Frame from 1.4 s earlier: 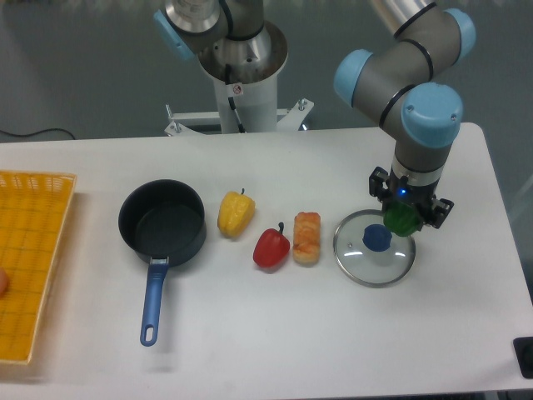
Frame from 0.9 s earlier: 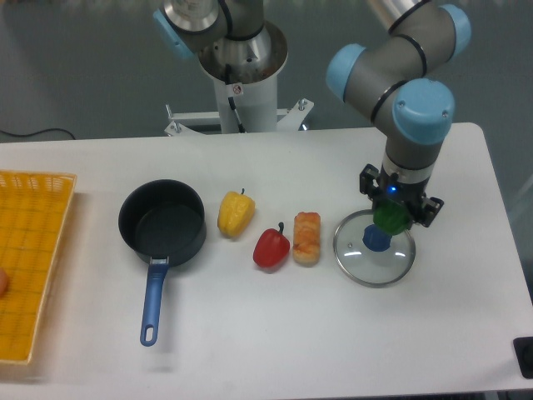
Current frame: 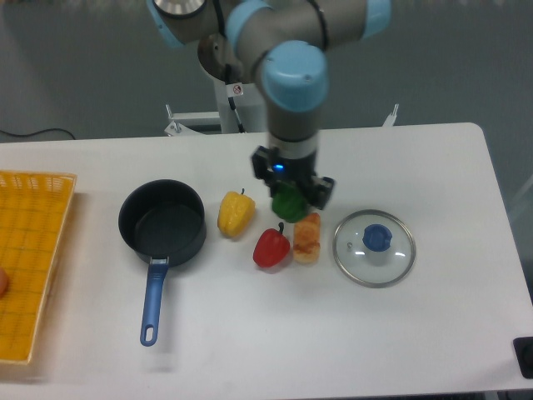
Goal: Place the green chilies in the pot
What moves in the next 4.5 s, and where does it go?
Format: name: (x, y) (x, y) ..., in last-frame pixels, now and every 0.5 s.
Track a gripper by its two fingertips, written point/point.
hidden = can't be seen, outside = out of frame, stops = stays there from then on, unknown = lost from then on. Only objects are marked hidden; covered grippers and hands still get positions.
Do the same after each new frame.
green pepper: (290, 203) (233, 201) (186, 201) (173, 205) (167, 211) (171, 221) (167, 229) (158, 231) stops
gripper: (308, 210)/(281, 196) (234, 207)/(208, 193) (192, 208)/(169, 195) (176, 212)/(155, 199) (170, 223)/(150, 210) (172, 227)/(150, 213) (175, 227)/(145, 208) (189, 221)/(156, 204) (251, 214)/(210, 204) (306, 217)/(263, 203)

